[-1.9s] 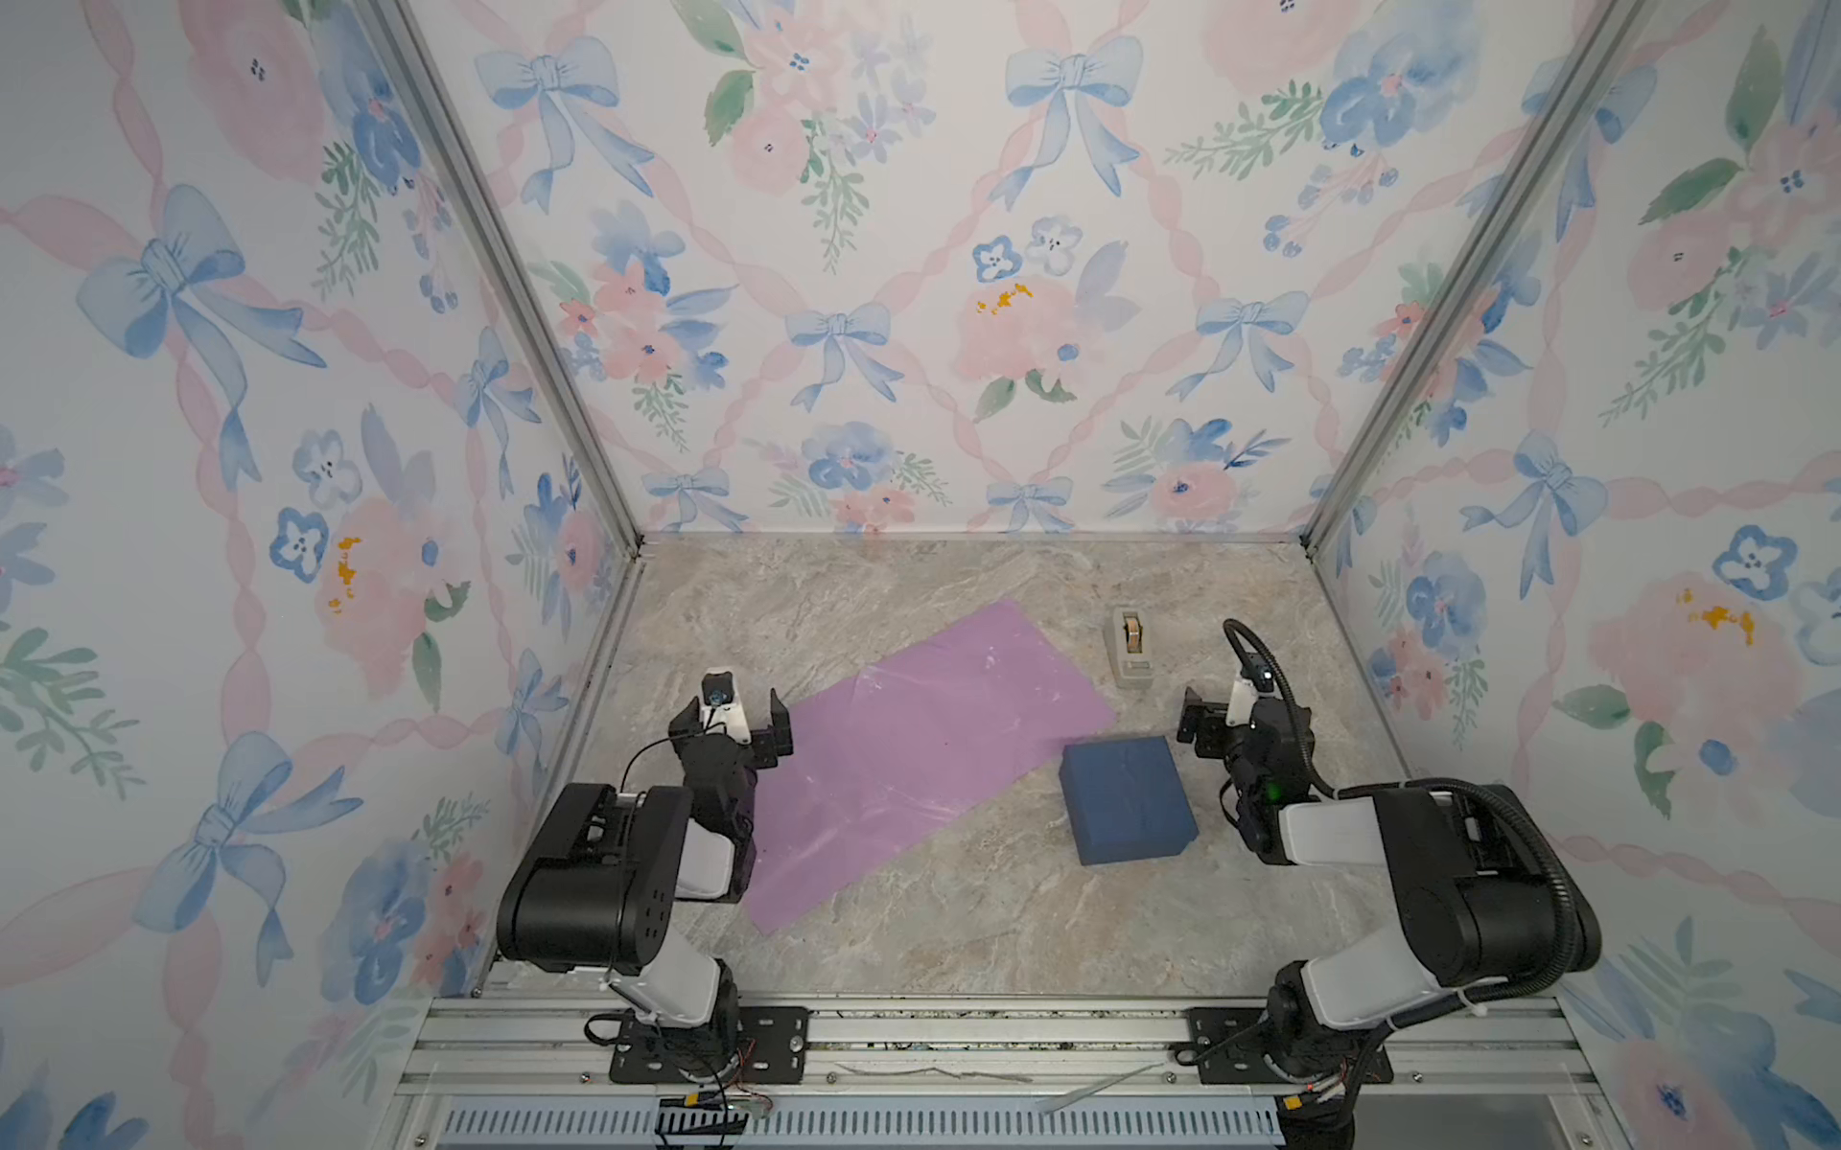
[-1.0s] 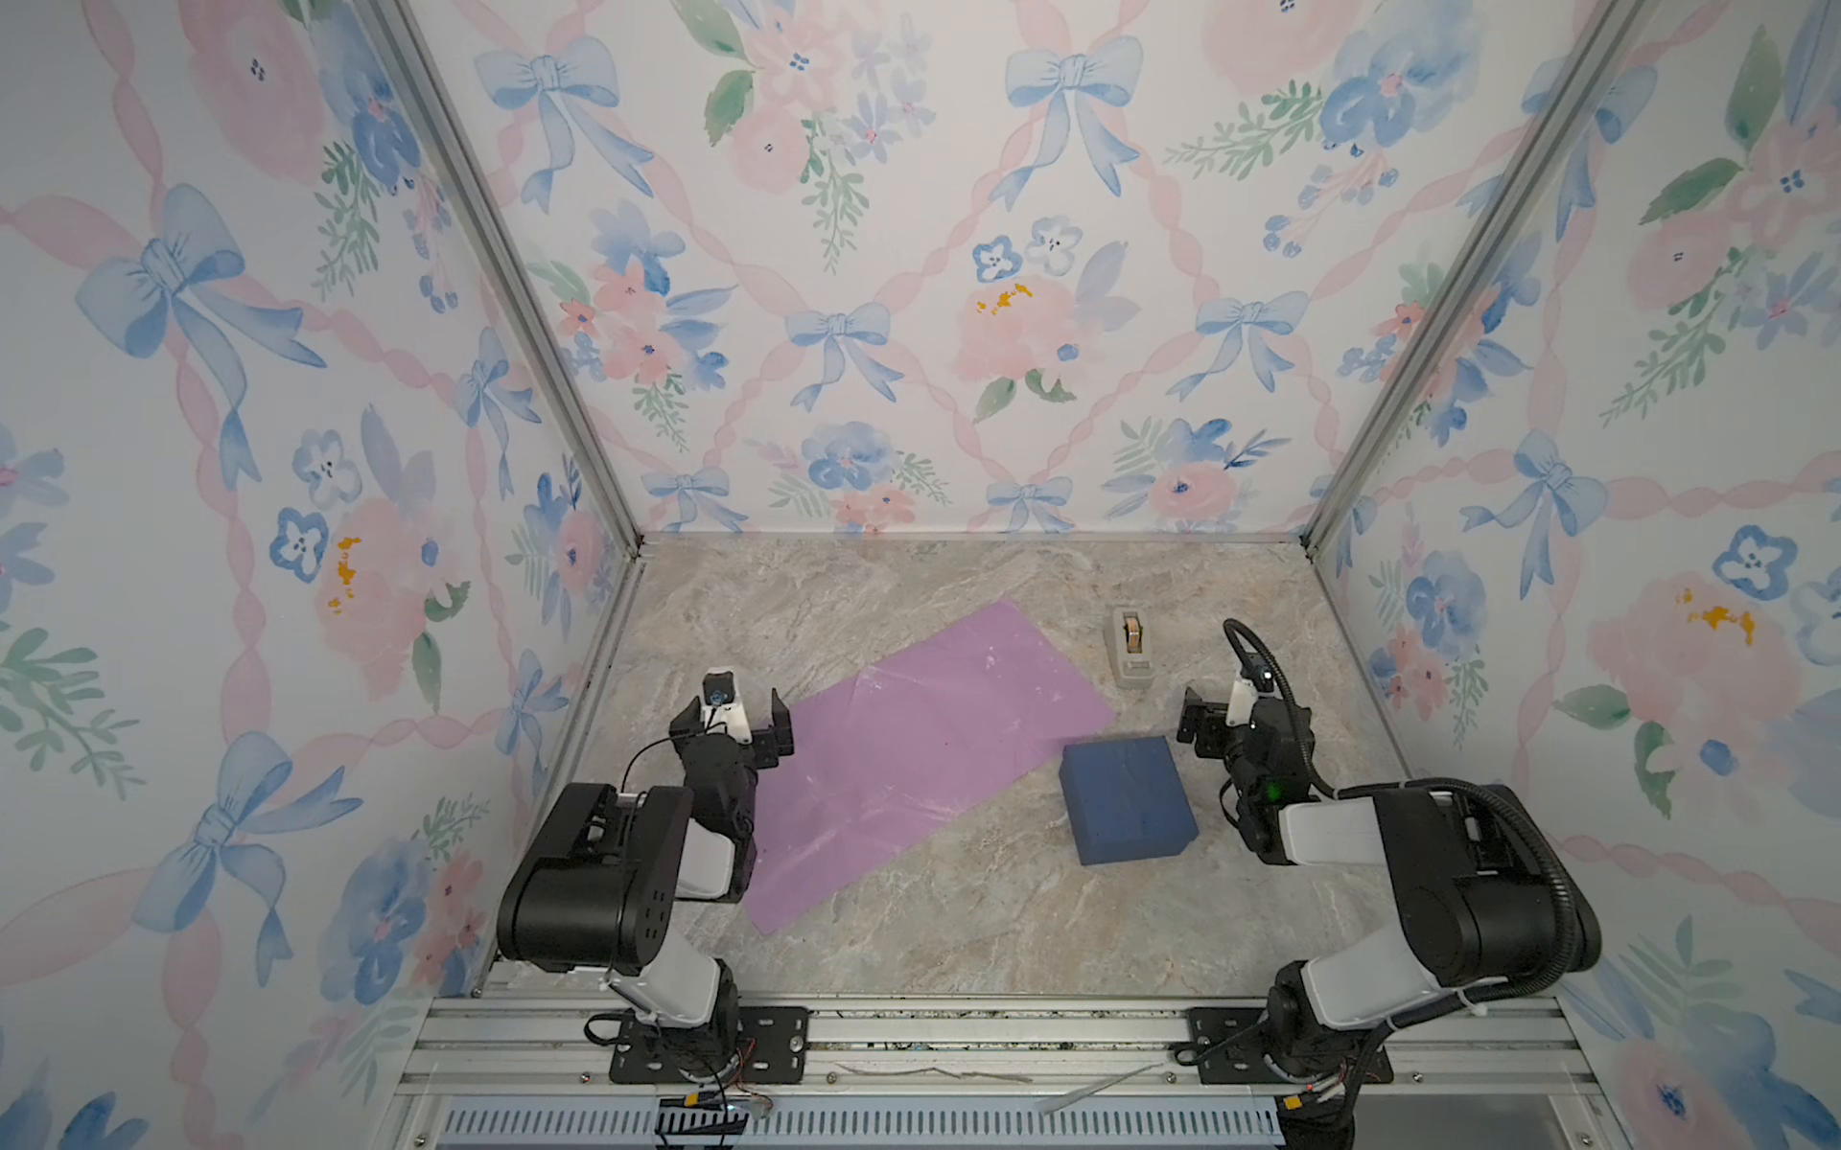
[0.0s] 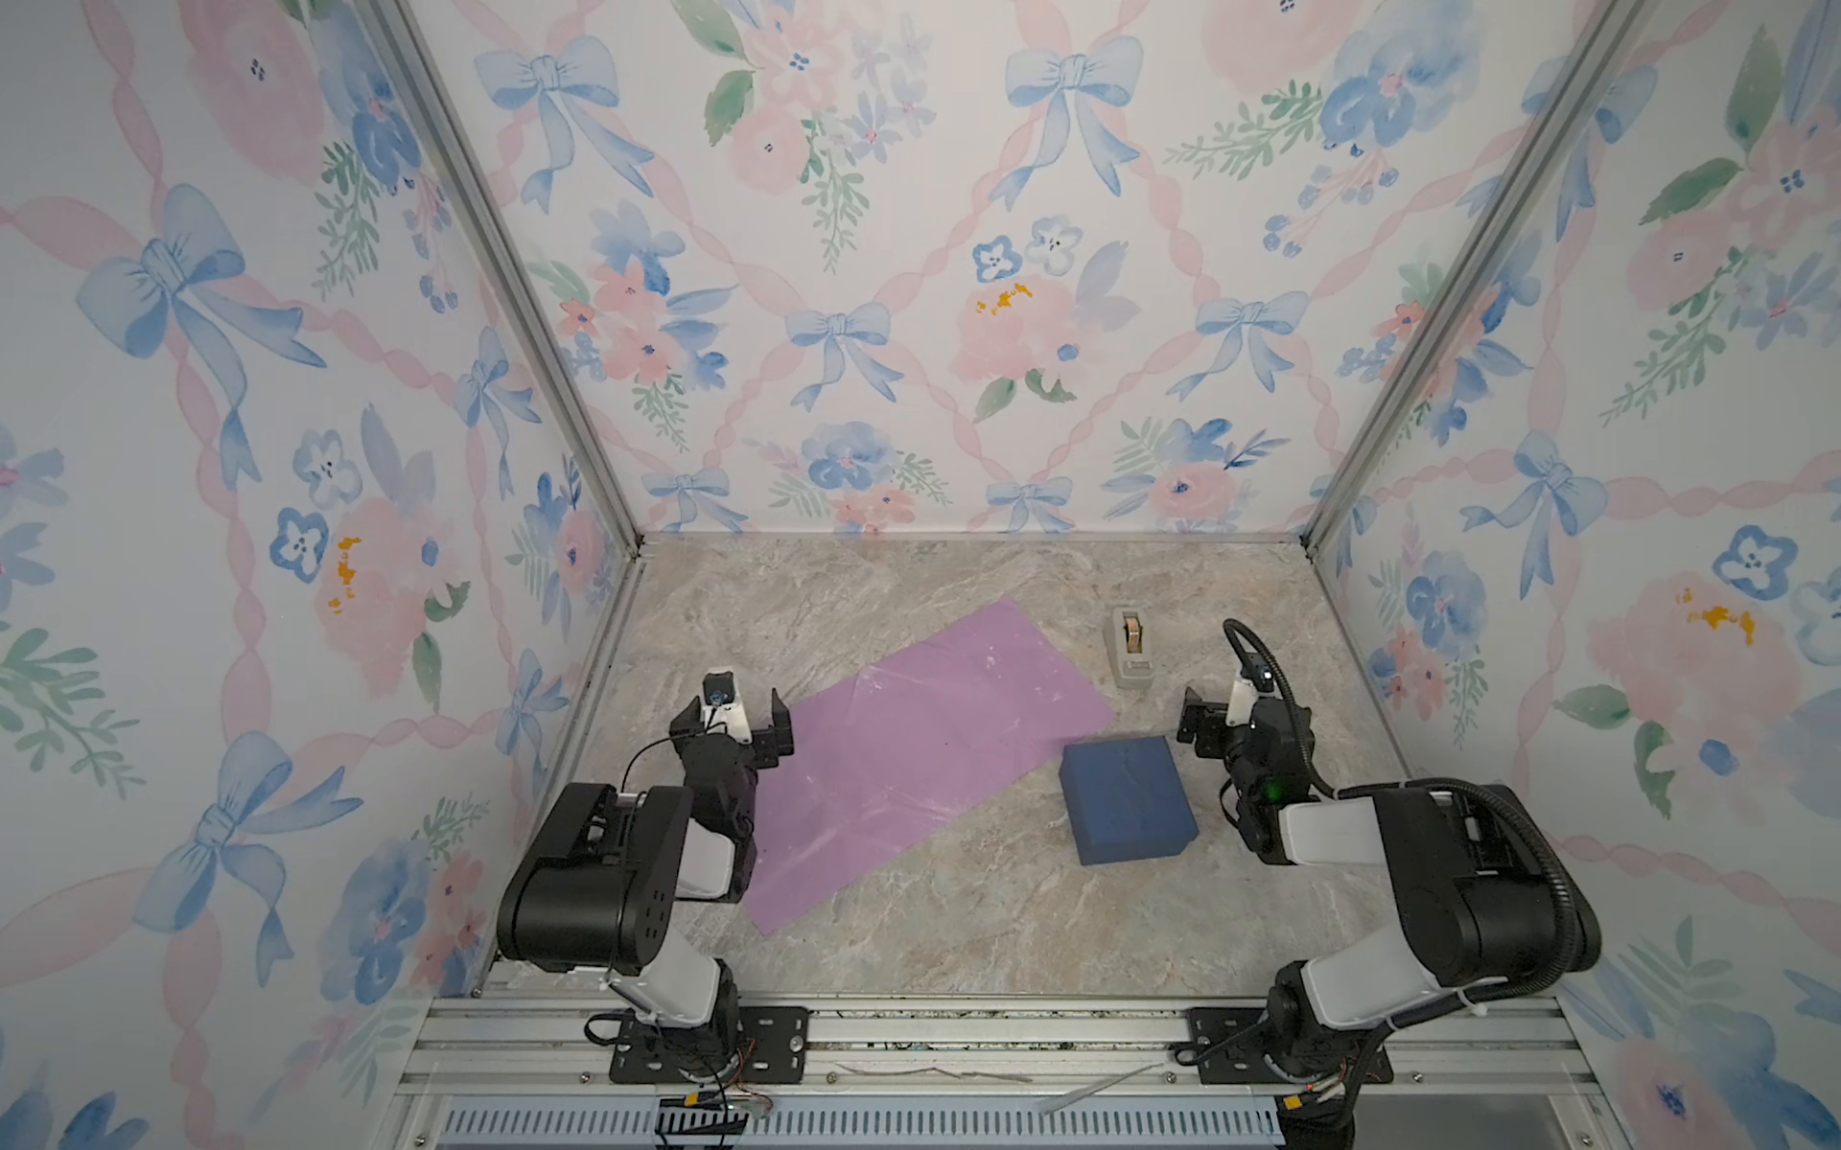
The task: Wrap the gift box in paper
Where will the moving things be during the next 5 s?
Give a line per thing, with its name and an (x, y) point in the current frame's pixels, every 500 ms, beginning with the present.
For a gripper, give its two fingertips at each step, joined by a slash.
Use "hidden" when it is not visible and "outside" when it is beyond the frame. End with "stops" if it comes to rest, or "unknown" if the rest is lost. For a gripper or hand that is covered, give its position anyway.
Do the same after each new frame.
purple and pink wrapping paper: (892, 756) (892, 756) (892, 756) (892, 756) (892, 756) (894, 756) (898, 756) (914, 743) (924, 733) stops
robot's left gripper: (703, 699)/(775, 693) (695, 695)/(769, 687) (688, 645)/(761, 622) (695, 786)/(752, 747) (691, 824)/(740, 777) (679, 830)/(727, 781) (686, 780)/(732, 736) (731, 698)/(777, 667) (724, 722)/(775, 689) (846, 756)/(899, 736) (1017, 785)/(1059, 774)
robot's right gripper: (1188, 691)/(1257, 696) (1192, 688)/(1262, 693) (1149, 556)/(1222, 548) (1016, 615)/(1071, 598) (1001, 650)/(1054, 635) (1007, 679)/(1060, 664) (1025, 707)/(1082, 697) (1060, 737)/(1122, 736) (1112, 712)/(1180, 722) (1137, 783)/(1202, 804) (1170, 771)/(1211, 805)

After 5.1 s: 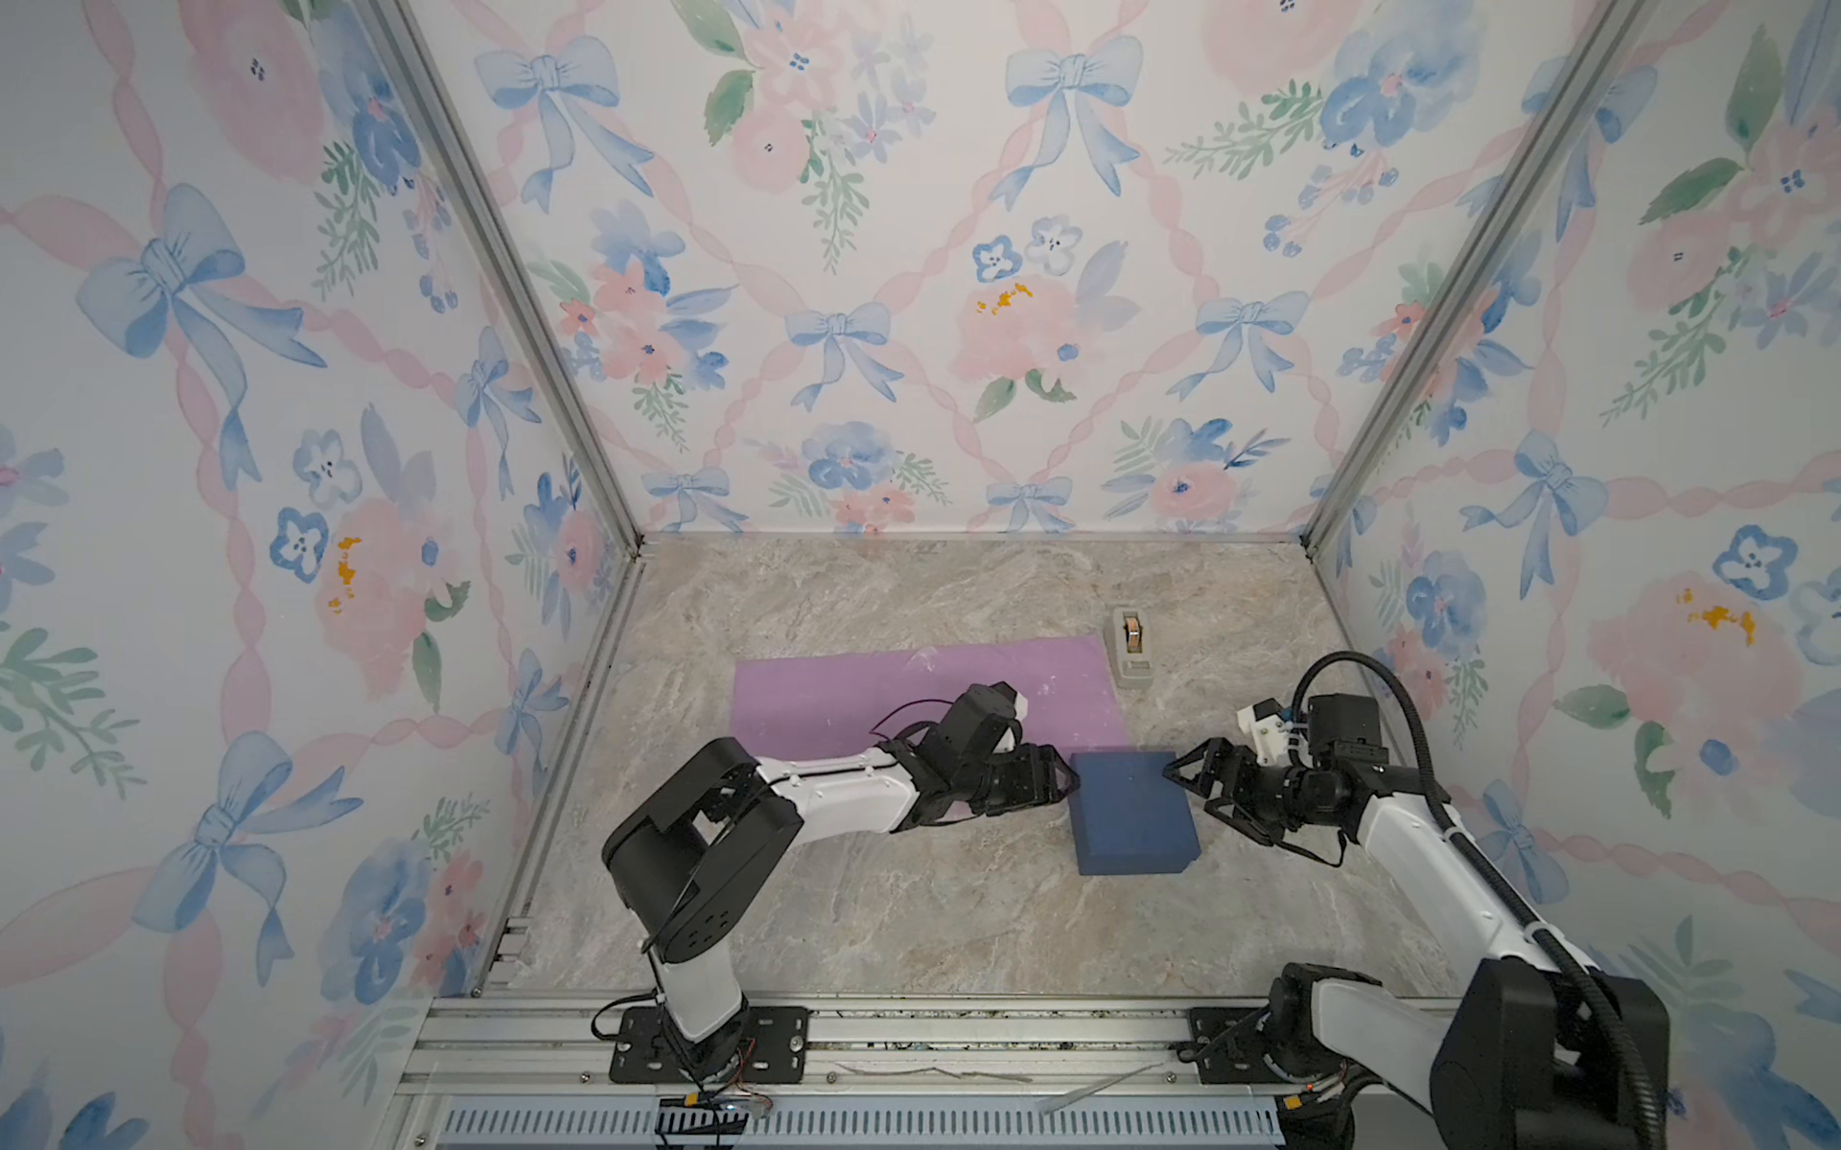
blue gift box: (1133, 811) (1133, 811) (1138, 813) (1145, 818) (1137, 811) (1089, 792) (1006, 750) (958, 734) (945, 729) stops
robot's left gripper: (1033, 789)/(1073, 779) (1065, 800)/(1096, 791) (1082, 796)/(1101, 790) (1091, 804)/(1111, 799) (1085, 800)/(1105, 793) (1035, 776)/(1053, 768) (953, 736)/(969, 724) (906, 723)/(921, 711) (892, 711)/(907, 700) stops
robot's right gripper: (1167, 771)/(1206, 805) (1143, 783)/(1180, 811) (1154, 783)/(1176, 799) (1171, 785)/(1193, 800) (1164, 782)/(1186, 797) (1115, 761)/(1138, 775) (1029, 719)/(1053, 731) (978, 696)/(1000, 707) (967, 697)/(989, 708) stops

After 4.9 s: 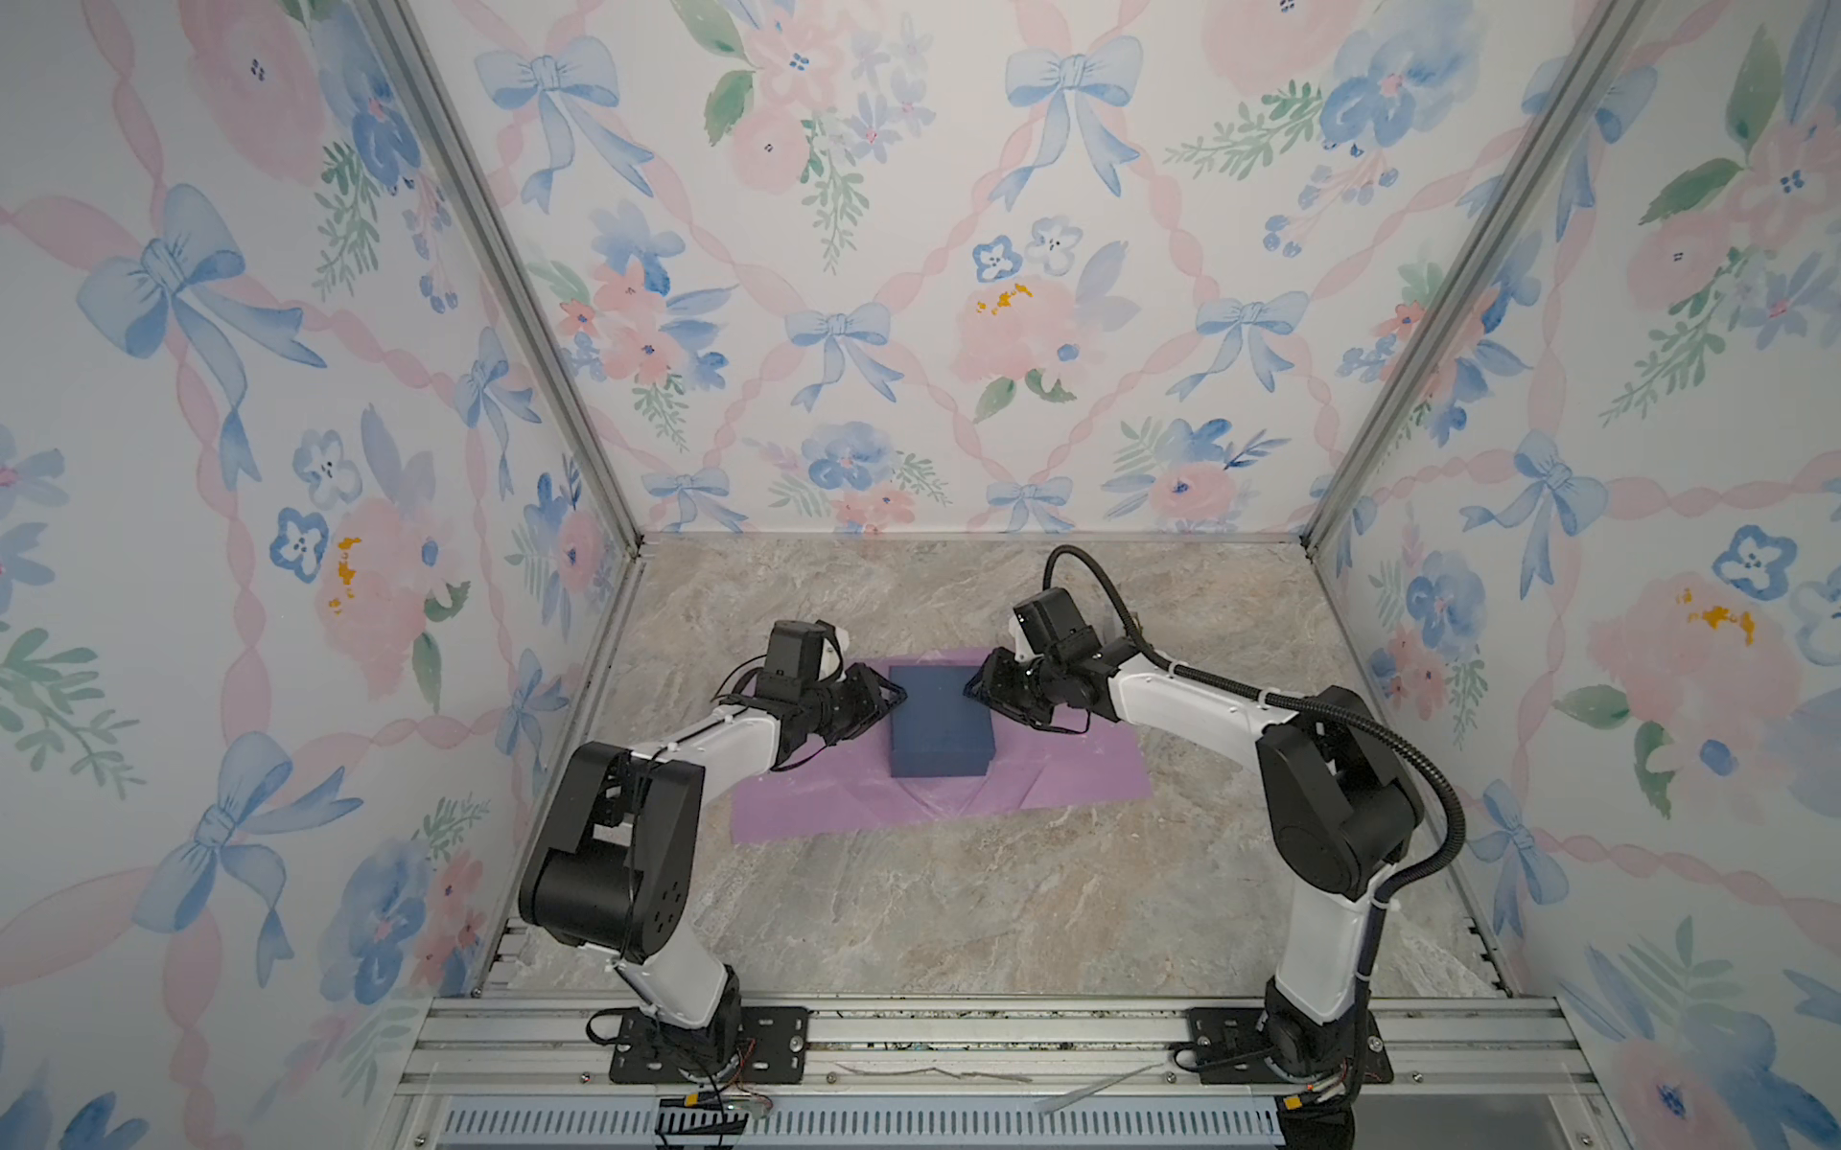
robot's left gripper: (891, 705)/(905, 694) (892, 709)/(906, 697) (892, 709)/(906, 698) (892, 707)/(906, 696) (870, 692)/(898, 674) (917, 693)/(949, 682) stops
robot's right gripper: (963, 690)/(985, 701) (964, 689)/(985, 700) (963, 683)/(985, 694) (964, 686)/(986, 698) (1013, 676)/(1052, 697) (1131, 750)/(1169, 786) (1105, 754)/(1142, 790) (1067, 706)/(1093, 735) (1077, 685)/(1103, 707) (1095, 705)/(1108, 714) (1110, 722)/(1111, 722)

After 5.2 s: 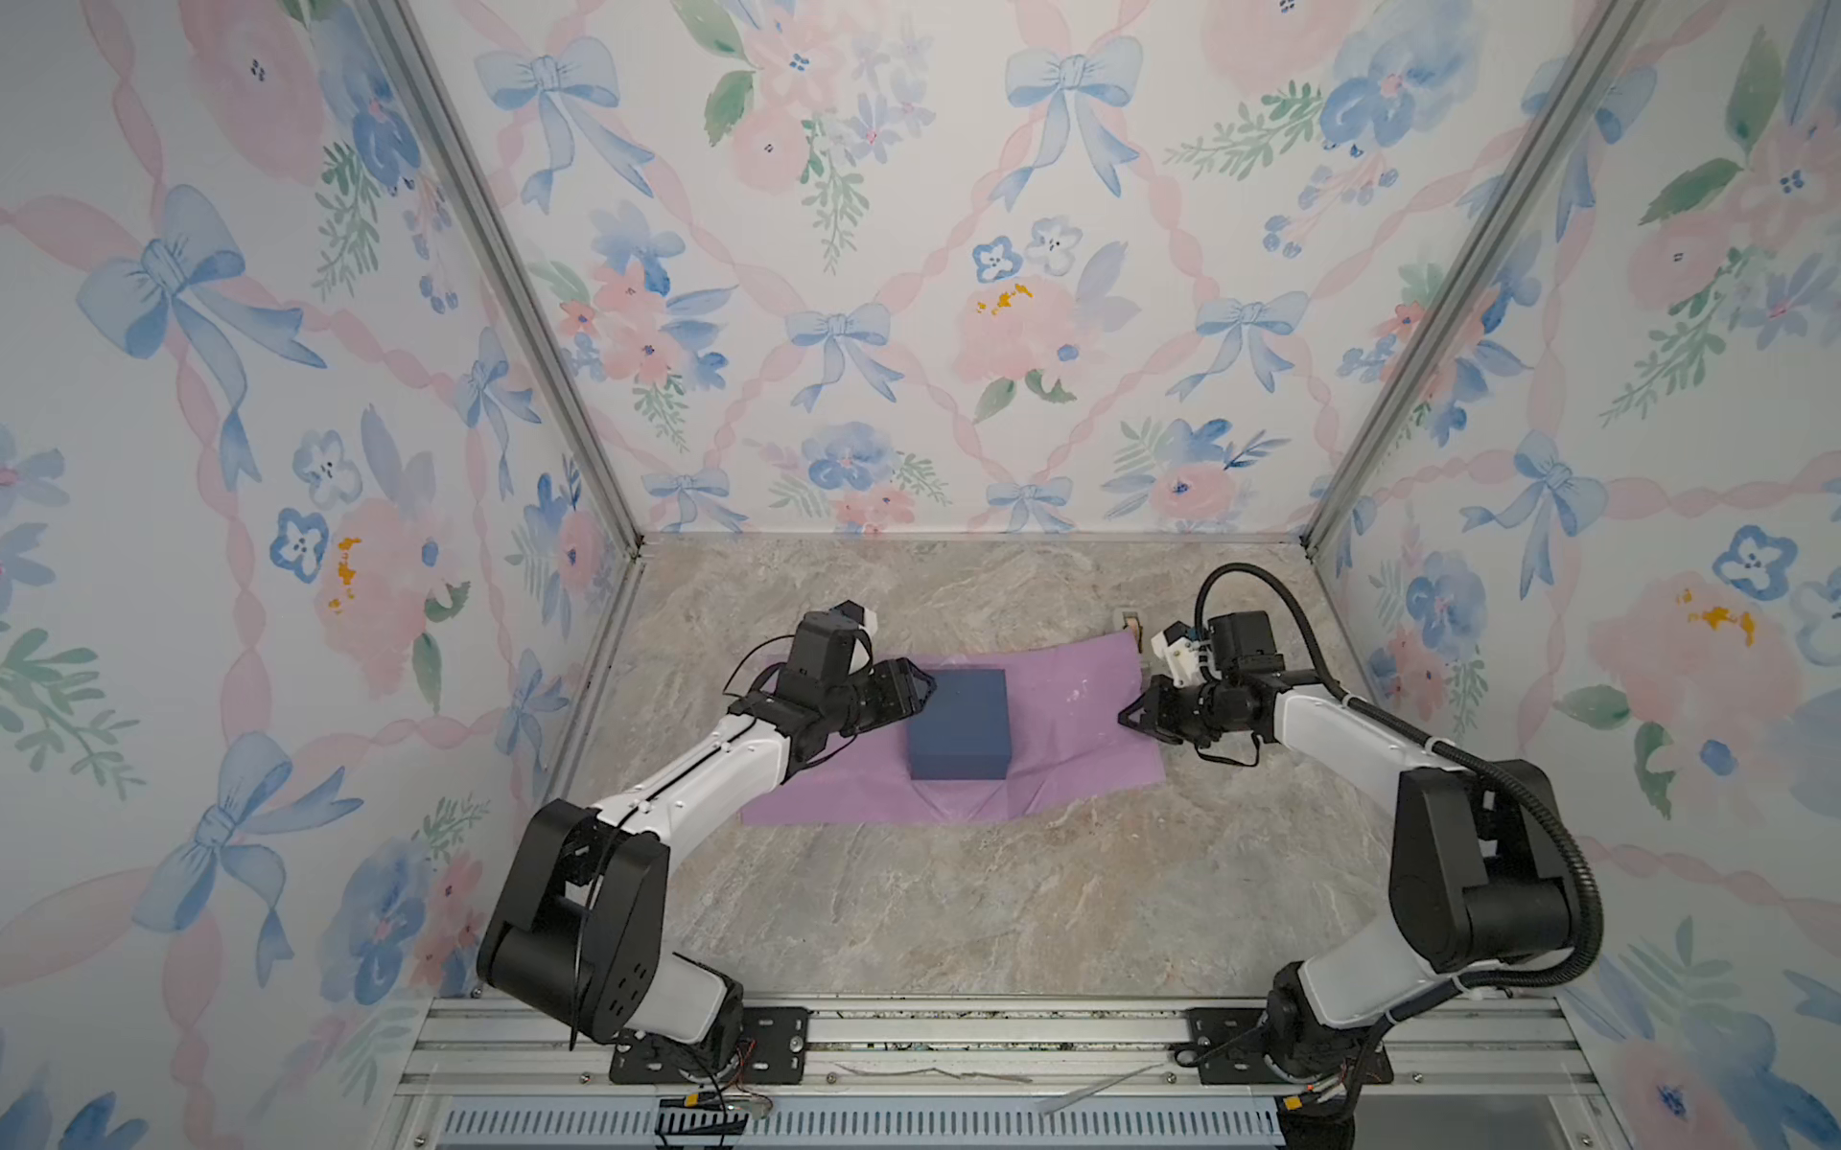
blue gift box: (958, 724) (987, 728) (1004, 730) (1004, 730) (1003, 731) (1002, 733) hidden hidden hidden hidden hidden
robot's left gripper: (900, 695)/(933, 682) (892, 711)/(925, 698) (892, 714)/(925, 701) (887, 713)/(920, 699) (881, 720)/(914, 705) (887, 709)/(919, 694) (909, 705)/(939, 690) (936, 712)/(956, 702) stops
robot's right gripper: (1120, 719)/(1121, 719) (1148, 694)/(1148, 694) (1098, 696)/(1099, 697) (1040, 693)/(1041, 693) (997, 708)/(998, 709) (966, 715)/(983, 722) (958, 713)/(980, 722) (961, 715)/(981, 723) (1029, 691)/(1061, 700) (1020, 725)/(1052, 728) (1015, 728)/(1049, 730)

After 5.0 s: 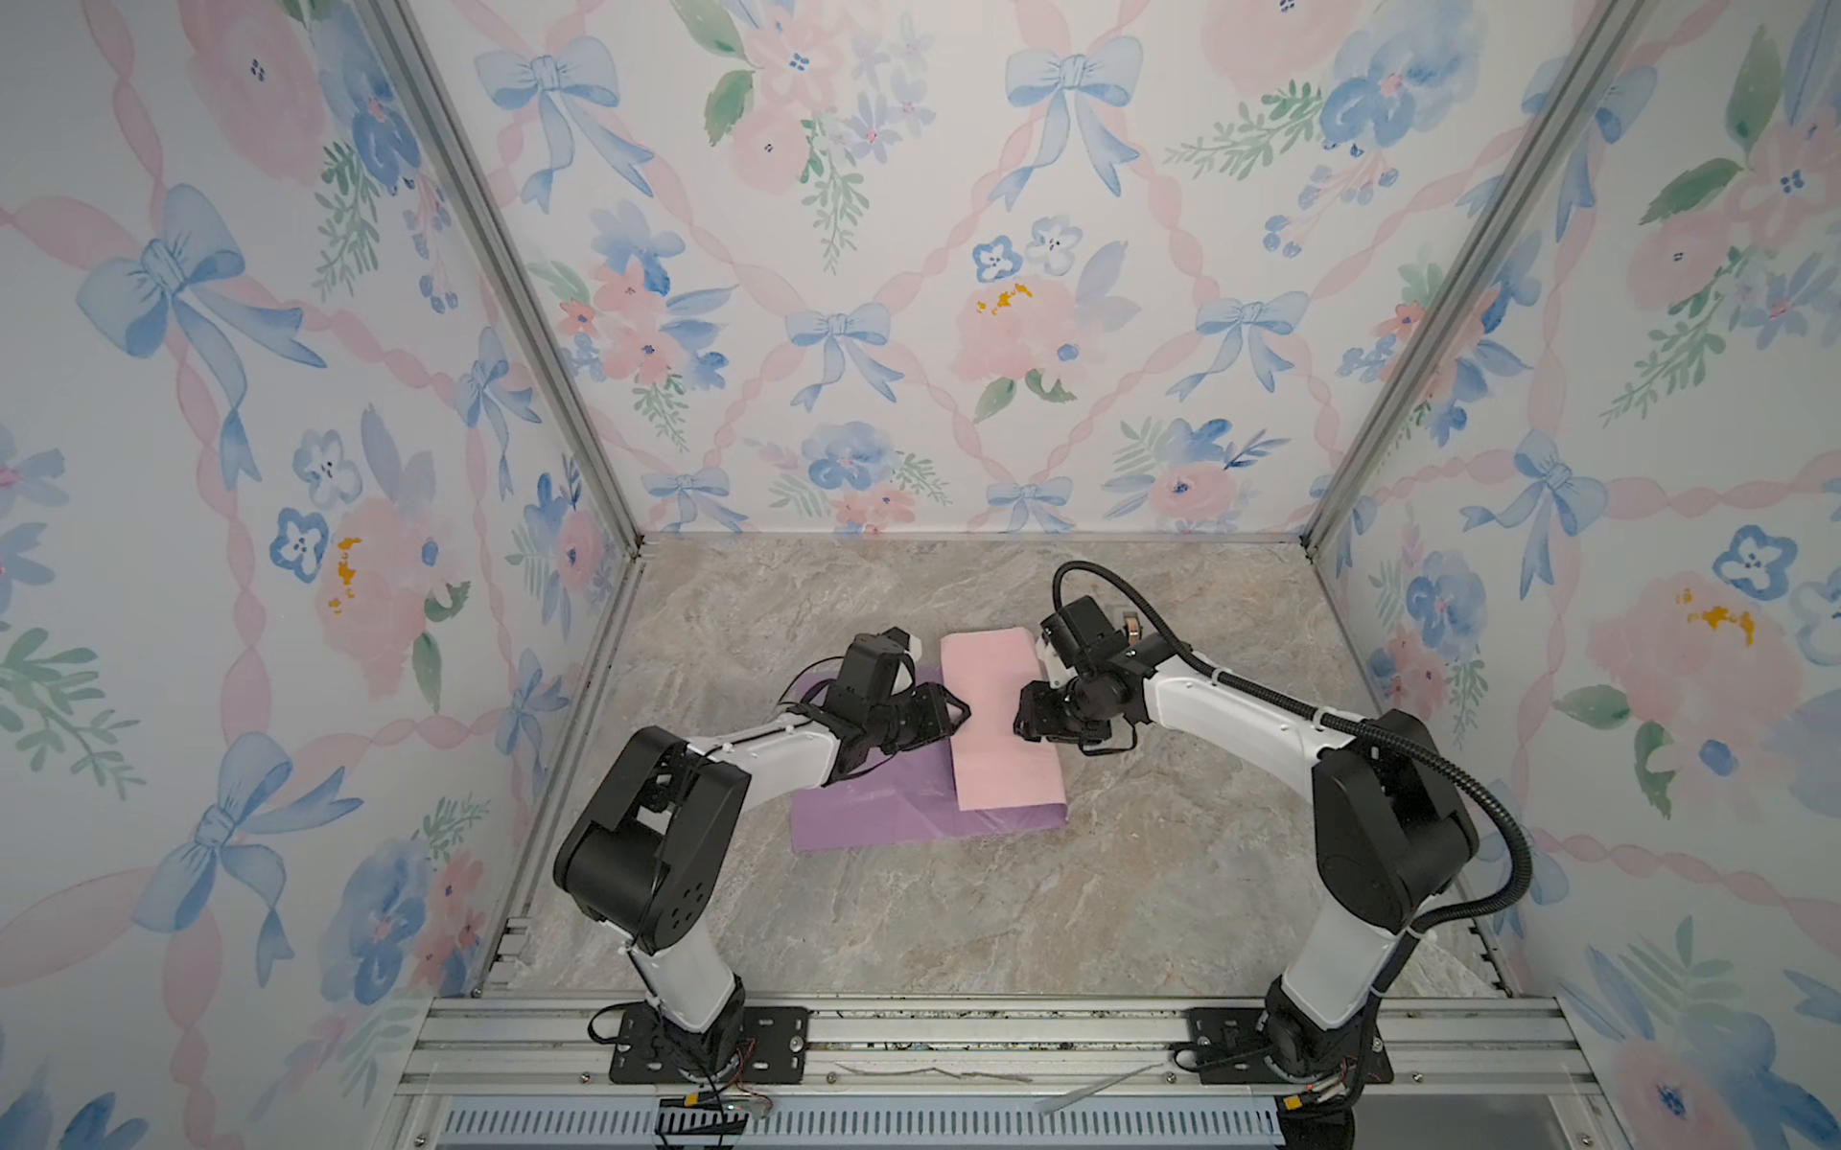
purple and pink wrapping paper: (929, 745) (935, 745) (952, 747) (952, 747) (952, 747) (952, 747) (953, 747) (955, 745) stops
robot's left gripper: (948, 718)/(969, 710) (954, 719)/(968, 714) (974, 724)/(986, 719) (944, 722)/(967, 712) (823, 790)/(853, 769) (802, 830)/(826, 809) (828, 809)/(850, 786) (846, 791)/(867, 768) (847, 794)/(861, 776) (834, 801)/(838, 797) (866, 776)/(867, 776)

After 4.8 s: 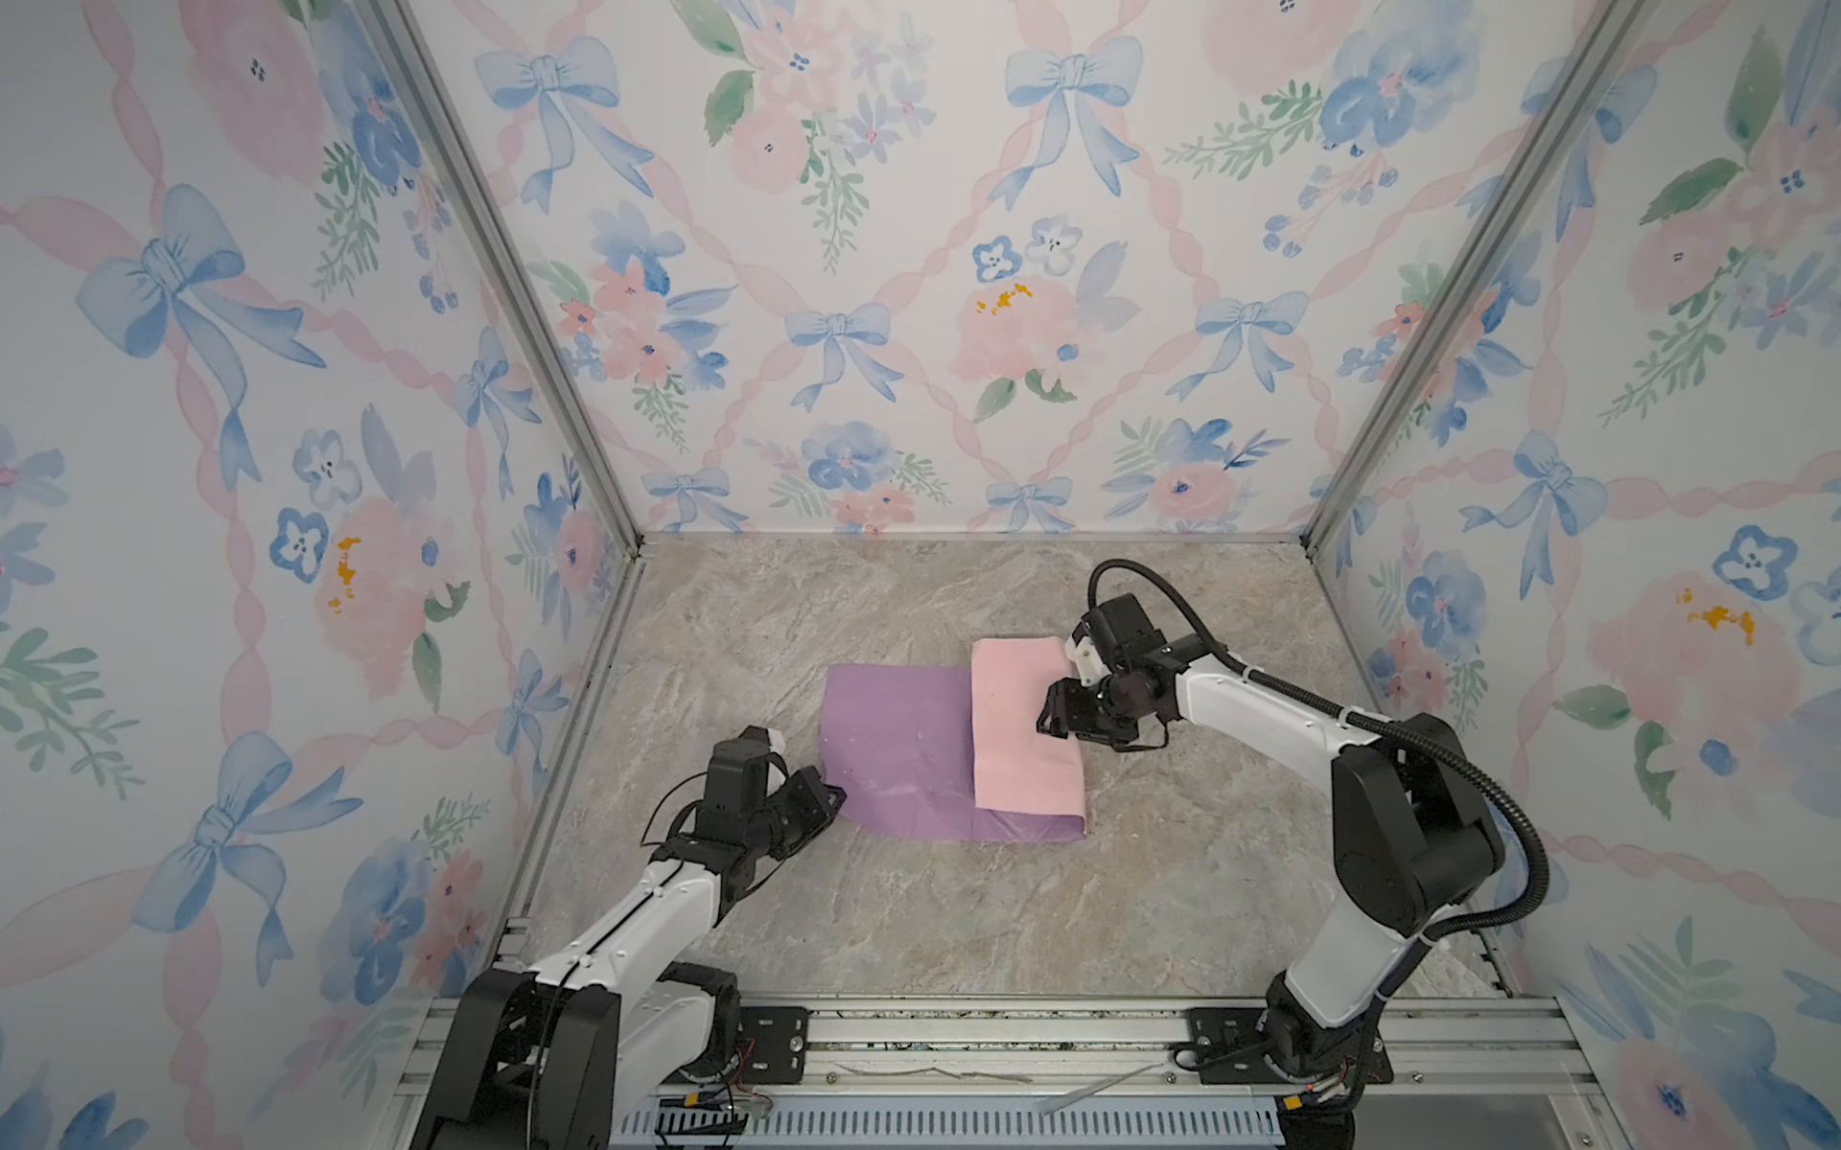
purple and pink wrapping paper: (955, 745) (990, 736) (999, 736) stops
robot's left gripper: (841, 795)/(842, 794) (921, 749)/(921, 749) (1004, 772)/(1005, 773) (1014, 786)/(1015, 786) (1013, 787)/(1014, 788) (1013, 790)/(1014, 791) (1015, 791)/(1017, 791) (1016, 793)/(1017, 793) (989, 751)/(1017, 752) (903, 736)/(940, 720) (931, 746)/(966, 731)

